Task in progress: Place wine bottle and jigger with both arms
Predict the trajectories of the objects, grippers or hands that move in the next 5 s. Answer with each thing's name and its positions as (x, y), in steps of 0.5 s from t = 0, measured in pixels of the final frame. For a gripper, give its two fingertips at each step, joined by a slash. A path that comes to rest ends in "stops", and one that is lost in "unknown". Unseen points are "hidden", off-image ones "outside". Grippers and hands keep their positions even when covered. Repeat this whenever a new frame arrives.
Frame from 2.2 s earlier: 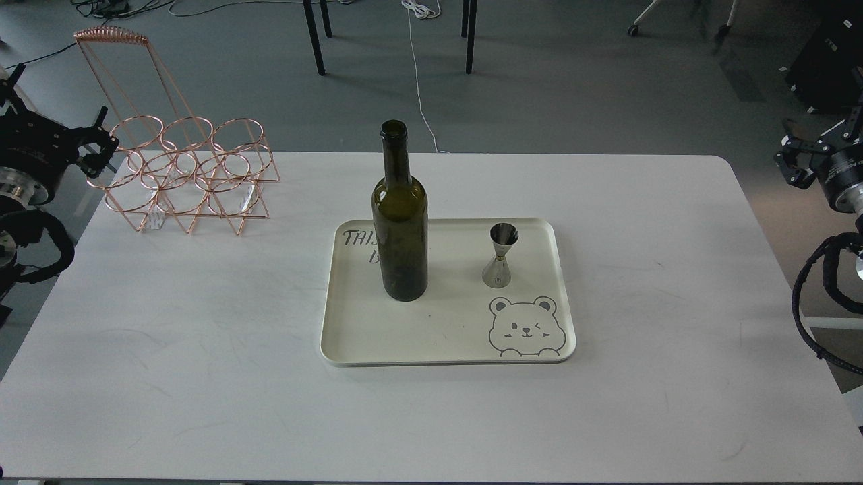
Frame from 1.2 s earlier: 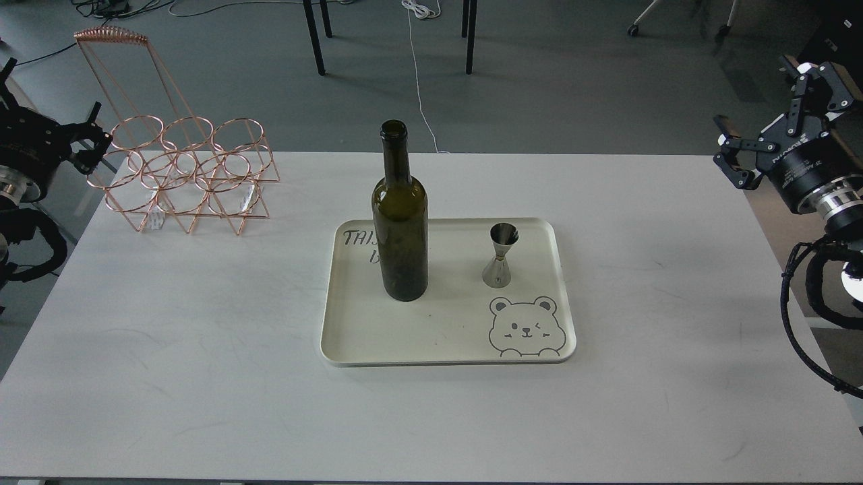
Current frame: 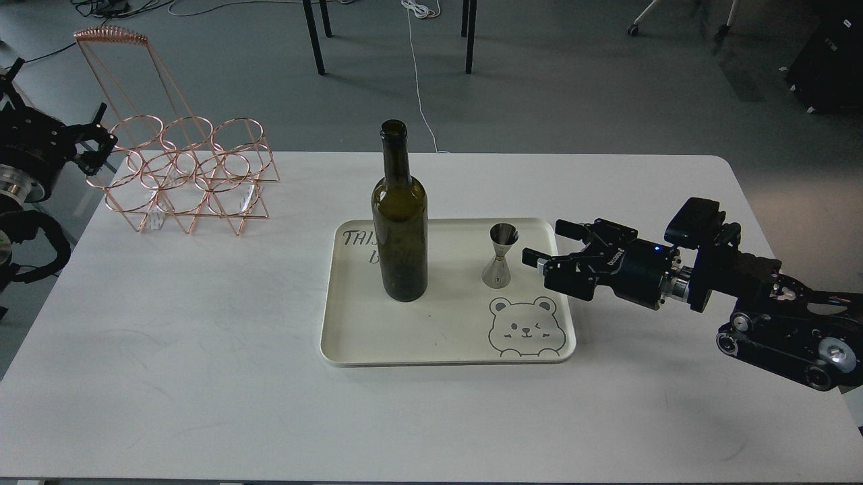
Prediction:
steel jigger: (500, 255) (500, 255) (500, 251) (541, 231) (649, 190) (703, 238) (698, 248) (694, 252) stops
robot's left gripper: (19, 66)/(95, 102) (19, 66)/(94, 104) (6, 64)/(83, 102) outside/(74, 96) outside/(65, 90) outside/(71, 90) outside/(72, 89) outside/(66, 86) outside/(34, 45) outside/(130, 49) (301, 108)/(262, 104)
robot's right gripper: (520, 260)/(550, 233) (493, 270)/(513, 248) (494, 256)/(498, 252) (498, 233)/(502, 228) (630, 186)/(636, 184) (695, 237)/(703, 236) (688, 250)/(704, 248) (673, 277)/(714, 272) (780, 232)/(824, 242) outside outside

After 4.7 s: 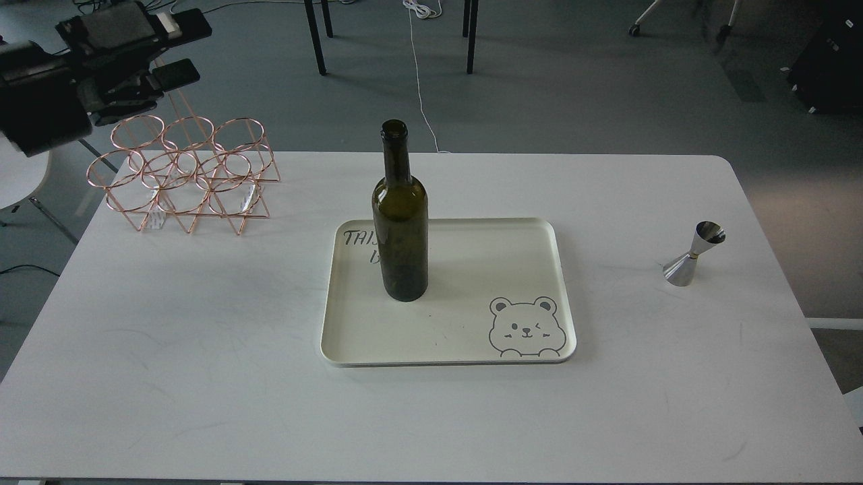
dark green wine bottle: (401, 221) (401, 221) (399, 221) (401, 221) (396, 217) (302, 160) (207, 102) (175, 85) (192, 107) (204, 125) (212, 139)
robot's left gripper: (220, 27)/(207, 68) (355, 169)/(313, 139) (411, 166)/(369, 136) (421, 161)/(395, 143) (407, 146)/(399, 140) (272, 8)/(263, 4) outside outside (175, 16)/(164, 13) (214, 53)/(196, 48) (214, 68)/(172, 58)

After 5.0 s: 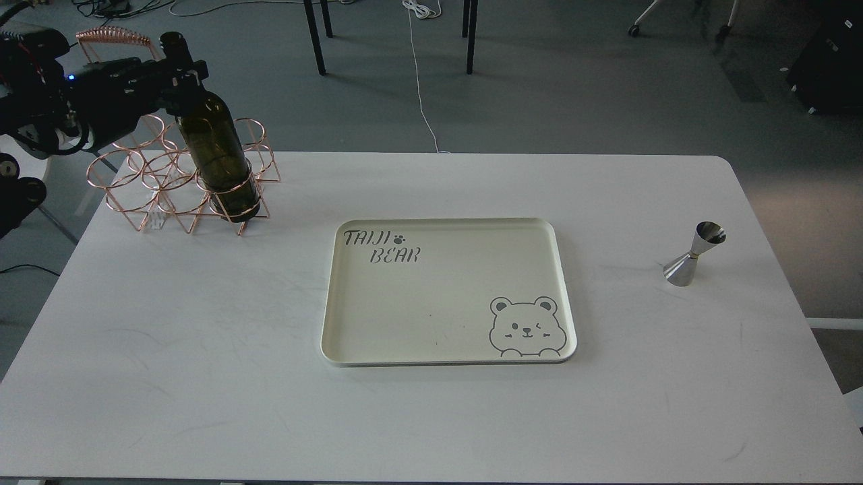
robot's left gripper: (214, 68)/(171, 58) (205, 68)/(195, 66) (216, 74)/(180, 66) (208, 67)/(198, 65) (208, 69)/(196, 66) (228, 64)/(181, 55) (216, 73)/(207, 72) (206, 77)/(182, 73) (211, 67)/(166, 62) outside outside

